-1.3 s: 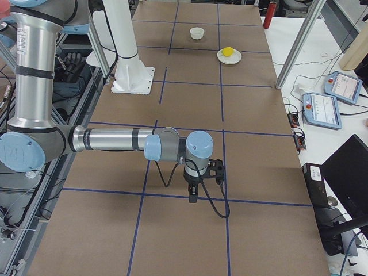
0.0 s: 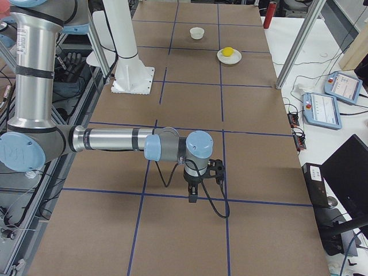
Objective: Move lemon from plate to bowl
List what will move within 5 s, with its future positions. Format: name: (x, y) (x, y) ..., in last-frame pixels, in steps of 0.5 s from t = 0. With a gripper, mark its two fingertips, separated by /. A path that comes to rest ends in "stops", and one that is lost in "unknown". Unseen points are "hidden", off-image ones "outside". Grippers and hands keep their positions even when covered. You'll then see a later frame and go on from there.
yellow lemon: (228, 52) (228, 52) (228, 52) (228, 52) (228, 52) (228, 52) (227, 51) (218, 37) (210, 23) (203, 15) (201, 20)
right gripper: outside outside (228, 23)/(228, 18) (229, 37)/(229, 32) (230, 51)/(230, 46) (230, 55)/(229, 50) (228, 55)/(228, 51) (218, 42)/(218, 37) (209, 28)/(209, 24) (202, 20)/(202, 16) (200, 25)/(200, 21)

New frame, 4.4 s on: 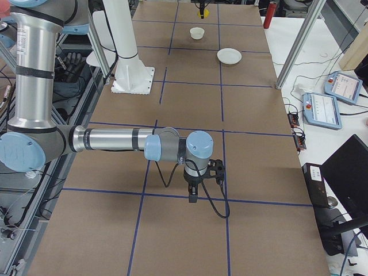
yellow lemon: (203, 13) (201, 19) (199, 24) (198, 29) (197, 31) stops
right gripper: (202, 18)/(202, 14) (201, 23)/(201, 19) (199, 29)/(199, 25) (197, 33)/(197, 29) (197, 33)/(197, 29) (199, 24)/(199, 20) (202, 13)/(202, 9) outside outside outside outside

